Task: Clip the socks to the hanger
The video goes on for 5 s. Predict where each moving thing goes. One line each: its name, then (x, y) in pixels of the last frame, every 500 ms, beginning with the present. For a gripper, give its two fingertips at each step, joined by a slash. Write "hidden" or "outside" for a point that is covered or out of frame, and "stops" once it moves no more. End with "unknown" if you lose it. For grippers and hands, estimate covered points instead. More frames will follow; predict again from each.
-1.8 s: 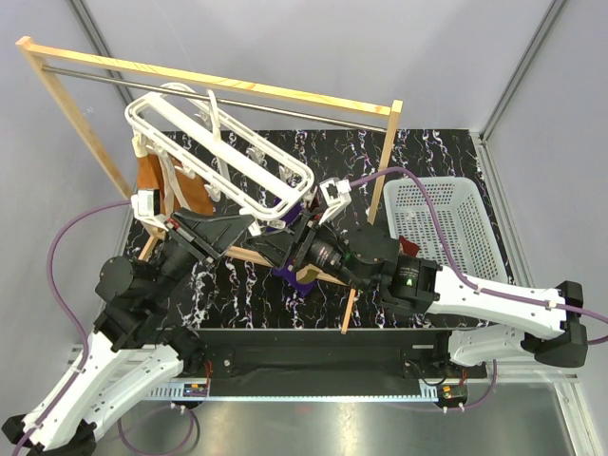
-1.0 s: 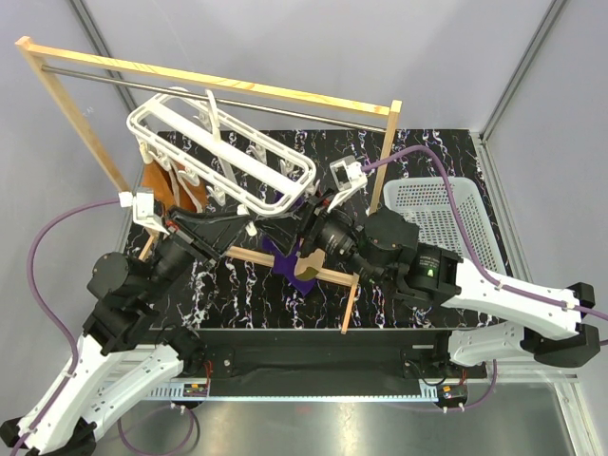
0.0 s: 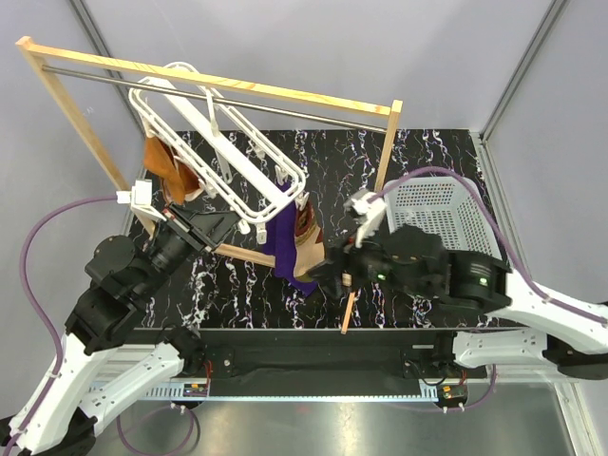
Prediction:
striped beige sock with red cuff: hidden (420, 268) (420, 268) (420, 268) (422, 265) (425, 260) (430, 227) (420, 247) stops
robot's right gripper: (307, 270)/(326, 255) (388, 249)/(392, 249) (426, 235)/(434, 239) (423, 247)/(449, 264) (407, 265)/(425, 276) (425, 257)/(425, 257) (440, 209)/(440, 209) (417, 251)/(432, 259) (422, 222)/(437, 231) (423, 230)/(432, 236) (434, 229)/(434, 229)

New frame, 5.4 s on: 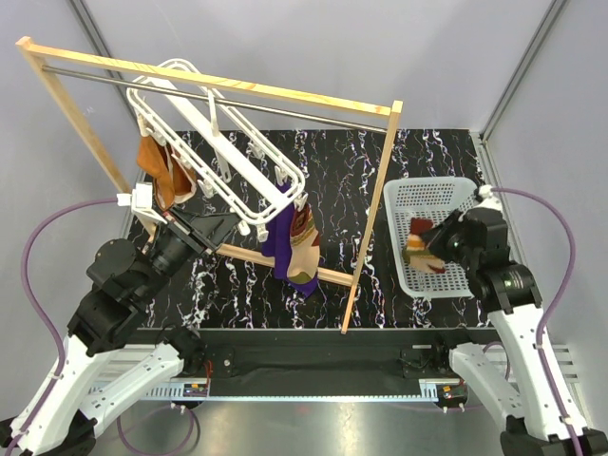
striped beige sock with red cuff: (424, 247) (401, 277) (383, 288) (315, 324) (271, 278) (273, 279) (275, 276) (279, 283) (278, 282) stops
robot's right gripper: (421, 235)/(421, 235) (393, 273)/(393, 273) (371, 282)/(371, 282) (299, 300)/(299, 300) (254, 270)/(254, 270) (253, 258)/(253, 258) (256, 254)/(256, 254) stops

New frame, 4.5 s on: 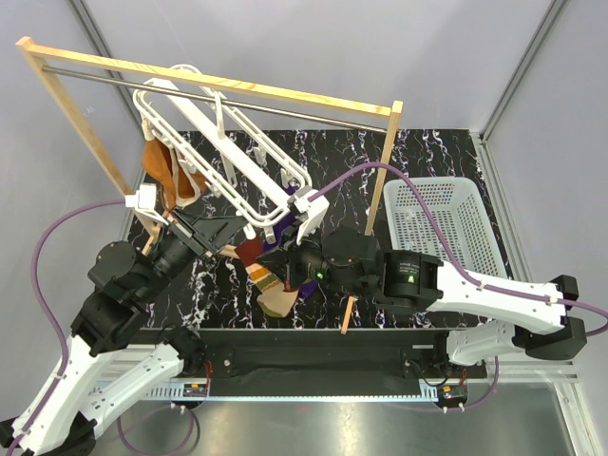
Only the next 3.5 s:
striped beige sock with red cuff: (271, 279) (275, 279) (266, 276) (264, 270) (262, 268) (241, 248) (238, 253) (240, 245)
striped beige sock with red cuff: hidden hidden (307, 244) (305, 244) (306, 251) (302, 252) (297, 259) (287, 264)
robot's left gripper: (247, 217)/(249, 216) (247, 218)/(249, 216) (247, 218)/(248, 217) (243, 219)/(245, 217) (231, 232)/(241, 227) (194, 246)/(207, 243) (219, 271)/(236, 267) (248, 274)/(263, 274)
robot's right gripper: (259, 257)/(259, 257) (259, 254)/(259, 254) (253, 247)/(253, 247) (251, 243)/(251, 243) (247, 238)/(249, 237) (232, 258)/(266, 235) (309, 287)/(333, 263) (363, 279)/(383, 269)

